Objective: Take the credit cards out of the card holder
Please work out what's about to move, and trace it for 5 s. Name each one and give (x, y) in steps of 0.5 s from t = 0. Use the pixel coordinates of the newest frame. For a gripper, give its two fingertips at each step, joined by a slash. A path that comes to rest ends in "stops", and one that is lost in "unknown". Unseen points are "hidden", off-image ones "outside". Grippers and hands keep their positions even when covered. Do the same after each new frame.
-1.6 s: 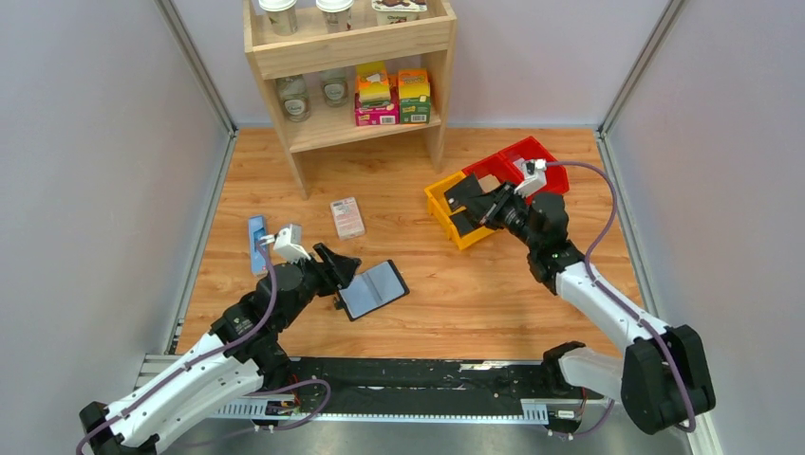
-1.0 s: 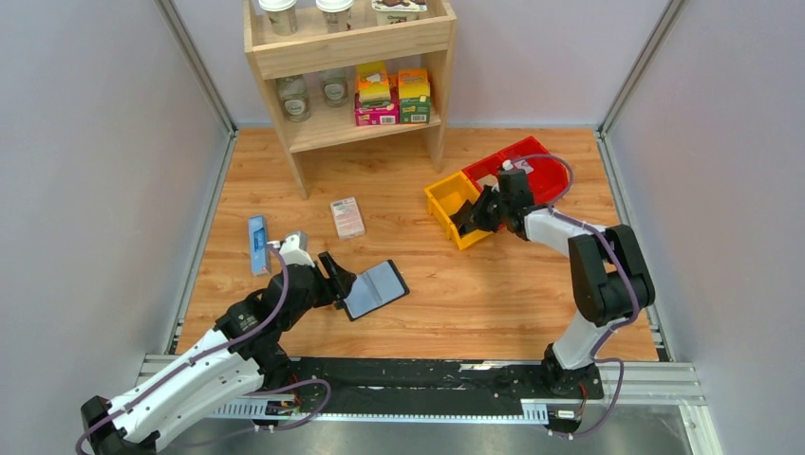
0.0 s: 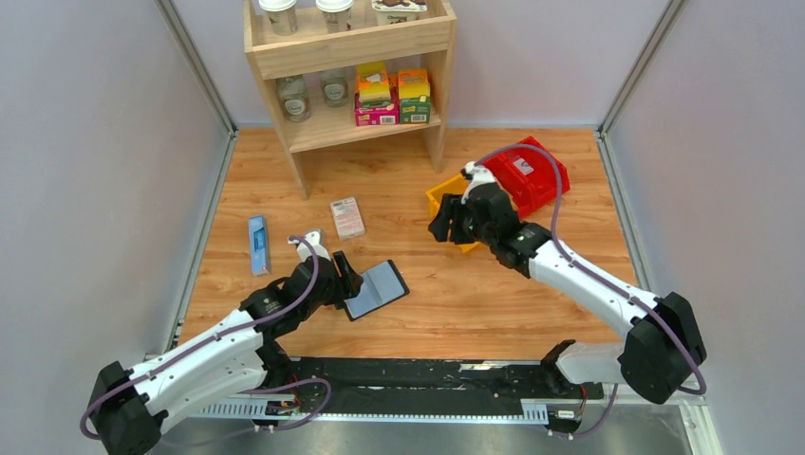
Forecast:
robot's left gripper: (341, 284)/(362, 278) (343, 292)/(362, 287) (344, 301)/(359, 298) (347, 301)/(358, 298) (350, 299)/(360, 296) (342, 296)/(356, 291) (332, 293)/(346, 287) (328, 291)/(342, 284) (348, 284)/(361, 277) (360, 289)/(371, 281) (365, 289)/(375, 280)
robot's right gripper: (431, 227)/(449, 226) (390, 282)/(407, 275) (380, 288)/(397, 281) (382, 294)/(397, 287) (376, 297)/(390, 290) (370, 294)/(387, 285) (360, 299)/(376, 289) (352, 312)/(367, 303) (380, 269)/(389, 265) (395, 276)/(398, 275) (394, 282)/(396, 281)

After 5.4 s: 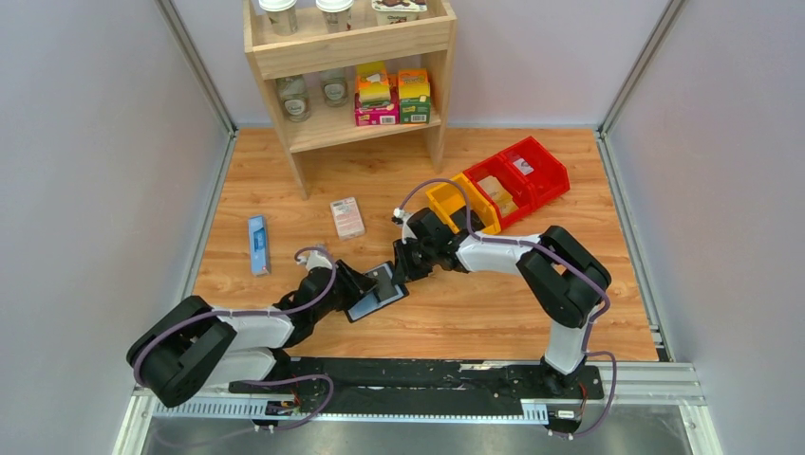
black credit card: (382, 283) (381, 281) (380, 281) (371, 280) (357, 276) (351, 263) (359, 245) (368, 238) (392, 251) (404, 268) (411, 286)
robot's left gripper: (371, 287)/(378, 280) (373, 282)/(376, 280) (377, 284)/(379, 282) (369, 284)/(369, 284) (350, 289)/(350, 289) (344, 268)/(344, 268) (359, 247)/(359, 247) (362, 244)/(362, 244) (338, 255)/(350, 257) (373, 257)/(386, 273) (399, 273)/(401, 287)
robot's right gripper: (393, 283)/(395, 282) (393, 283)/(395, 282) (392, 282)/(394, 282) (391, 282)/(393, 281) (390, 282)/(392, 281) (377, 263)/(395, 260) (364, 260)/(378, 259) (372, 247)/(372, 247) (398, 258)/(398, 258) (420, 285)/(420, 285) (425, 296)/(425, 296)

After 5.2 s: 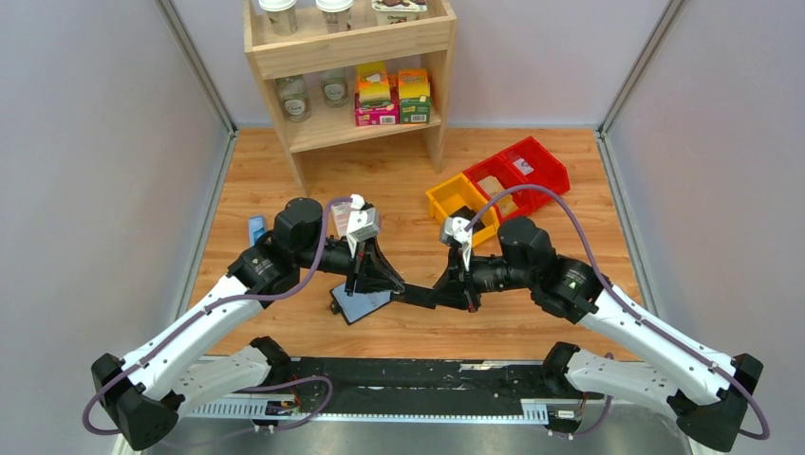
black credit card: (415, 295) (413, 289) (405, 264) (393, 238) (391, 233) (395, 235) (394, 237) (442, 198) (469, 199) (472, 210) (469, 217)
robot's left gripper: (404, 284)/(404, 288) (403, 285)/(403, 285) (391, 262)/(391, 262) (370, 237)/(370, 237) (371, 235)/(371, 235) (374, 235)/(374, 235) (375, 237)/(375, 237) (340, 232)/(347, 234) (307, 259)/(327, 253) (307, 266)/(328, 260) (312, 265)/(333, 260)
robot's right gripper: (425, 301)/(425, 301) (424, 304)/(427, 287) (430, 292)/(446, 263) (410, 273)/(425, 250) (400, 255)/(411, 232) (399, 244)/(403, 235) (397, 237)/(397, 237) (431, 202)/(431, 202) (475, 196)/(475, 196) (466, 209)/(466, 209) (468, 214)/(472, 215)

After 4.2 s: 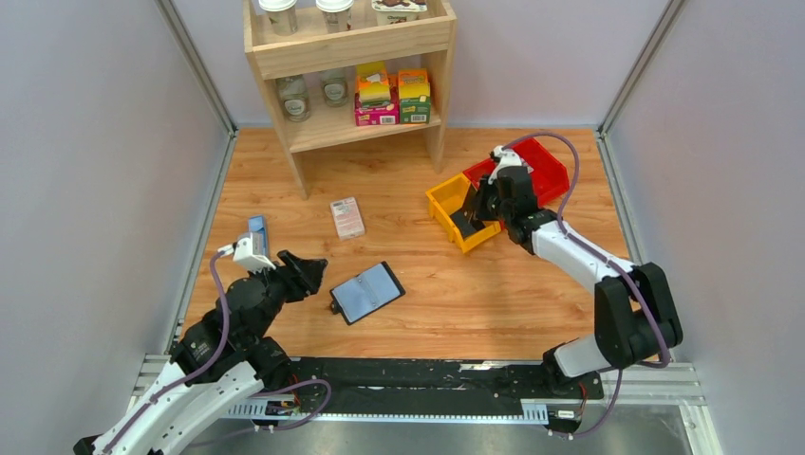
black card holder with blue-grey sleeves: (367, 293) (367, 293) (367, 293) (368, 293) (369, 294) (372, 294) (378, 292) (384, 292) (387, 292) (389, 292) (394, 291)
robot's left gripper: (305, 265)/(325, 259) (308, 266)/(329, 260) (318, 265)/(339, 260) (338, 271)/(359, 267) (335, 290)/(356, 286) (333, 300)/(350, 296) (343, 298)/(350, 296) (352, 301)/(359, 299) (355, 302)/(361, 300) (356, 301)/(363, 299) (362, 299)/(369, 297)
robot's right gripper: (471, 203)/(471, 203) (465, 215)/(465, 215) (475, 206)/(485, 208) (436, 220)/(456, 219) (388, 276)/(407, 269) (383, 295)/(401, 286) (386, 296)/(400, 288) (387, 286)/(409, 274) (390, 289)/(411, 277) (398, 284)/(405, 279) (382, 293)/(388, 289)

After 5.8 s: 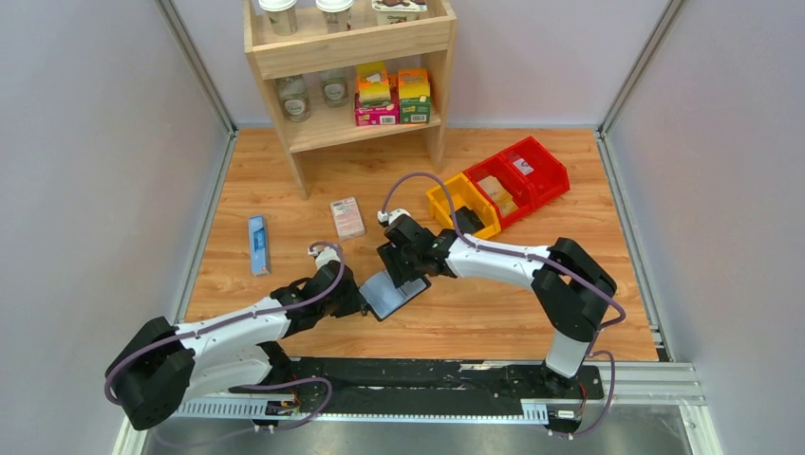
robot's left gripper: (359, 302)/(366, 300) (360, 293)/(370, 289) (364, 297)/(371, 295) (365, 297)/(372, 295) (366, 297)/(372, 295) (363, 299)/(369, 297) (356, 292)/(362, 290) (386, 272)/(392, 269) (396, 289)/(402, 286) (386, 289)/(392, 285) (391, 286)/(396, 282)
robot's right gripper: (394, 280)/(413, 269) (396, 287)/(417, 274) (397, 287)/(411, 278) (389, 287)/(405, 276) (384, 287)/(395, 280) (376, 301)/(386, 294) (383, 306)/(392, 300) (408, 274)/(413, 272) (407, 283)/(410, 282) stops

